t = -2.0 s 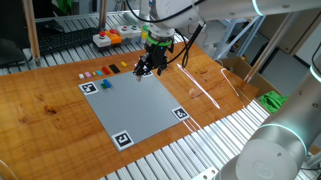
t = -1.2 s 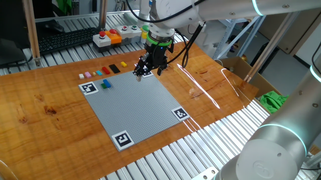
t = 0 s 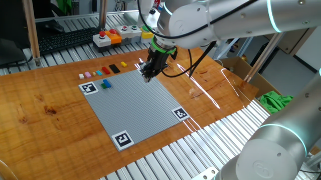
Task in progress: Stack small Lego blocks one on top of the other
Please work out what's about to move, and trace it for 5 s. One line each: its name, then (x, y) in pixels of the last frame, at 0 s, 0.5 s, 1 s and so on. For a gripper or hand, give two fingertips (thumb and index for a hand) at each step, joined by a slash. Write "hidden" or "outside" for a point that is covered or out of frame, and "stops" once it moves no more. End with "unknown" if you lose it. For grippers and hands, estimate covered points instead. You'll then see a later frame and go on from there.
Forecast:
gripper: (145, 82)/(148, 81) (147, 82)/(147, 82) (147, 82)/(147, 82) (146, 82)/(146, 82) (141, 80)/(141, 80) (131, 77)/(131, 77) (125, 75)/(125, 75) stops

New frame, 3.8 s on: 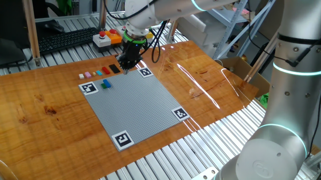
gripper: (125, 74)/(125, 74) (125, 74)/(125, 74) (125, 75)/(125, 75) (123, 75)/(123, 75) (114, 71)/(117, 71) (110, 69)/(113, 68) (106, 68)/(110, 67) (105, 69)/(108, 68) (105, 71)/(108, 70) stops

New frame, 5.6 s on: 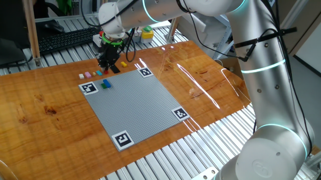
red Lego brick: (105, 71) (105, 69) (108, 76) (108, 78) (108, 79) (107, 81) stops
gripper: (103, 71)/(106, 71) (104, 72)/(106, 71) (107, 78)/(109, 77) (107, 80)/(109, 80) (106, 81)/(108, 80) stops

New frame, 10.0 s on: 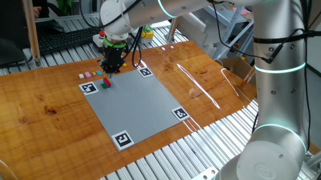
human hand: (41, 8)/(39, 12) (41, 8)/(39, 12) (42, 8)/(39, 12) (42, 8)/(40, 12) (42, 6)/(41, 12) (43, 5)/(42, 12) (43, 4)/(43, 11) (46, 4)/(46, 9) stops
gripper: (109, 78)/(109, 78) (108, 81)/(108, 81) (108, 82)/(108, 82) (108, 80)/(108, 80) (108, 78)/(108, 78) (109, 77)/(109, 77) (110, 76)/(110, 76) (113, 72)/(116, 71) (116, 65)/(119, 64) (119, 63)/(122, 62) (117, 62)/(123, 60)

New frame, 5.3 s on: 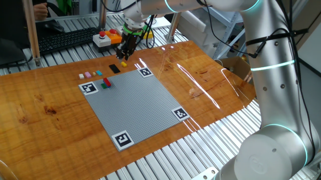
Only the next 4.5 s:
yellow Lego brick: (124, 64) (124, 64) (124, 64) (124, 64) (123, 64) (123, 64) (121, 64) (116, 65) (110, 68) (107, 71)
gripper: (120, 63)/(125, 60) (122, 65)/(128, 63) (122, 67)/(127, 65) (123, 67)/(127, 66) (124, 67)/(125, 66) (123, 66)/(125, 66) (121, 67)/(123, 66) (116, 69)/(118, 68) (109, 72)/(111, 71) (107, 76)/(109, 76)

